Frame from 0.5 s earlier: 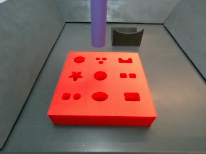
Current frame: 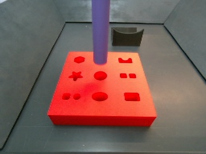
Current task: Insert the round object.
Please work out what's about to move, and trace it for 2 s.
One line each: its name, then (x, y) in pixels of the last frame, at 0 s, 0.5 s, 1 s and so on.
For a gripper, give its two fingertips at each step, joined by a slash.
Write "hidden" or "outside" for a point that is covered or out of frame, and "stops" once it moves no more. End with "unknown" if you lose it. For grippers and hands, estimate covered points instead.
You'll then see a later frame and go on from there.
purple cylinder: (100, 29) (102, 37) (100, 43) (98, 47) (95, 51)
robot gripper: outside (91, 14)/(111, 12) (89, 22)/(108, 18) (87, 27)/(105, 25) (85, 34)/(102, 32)

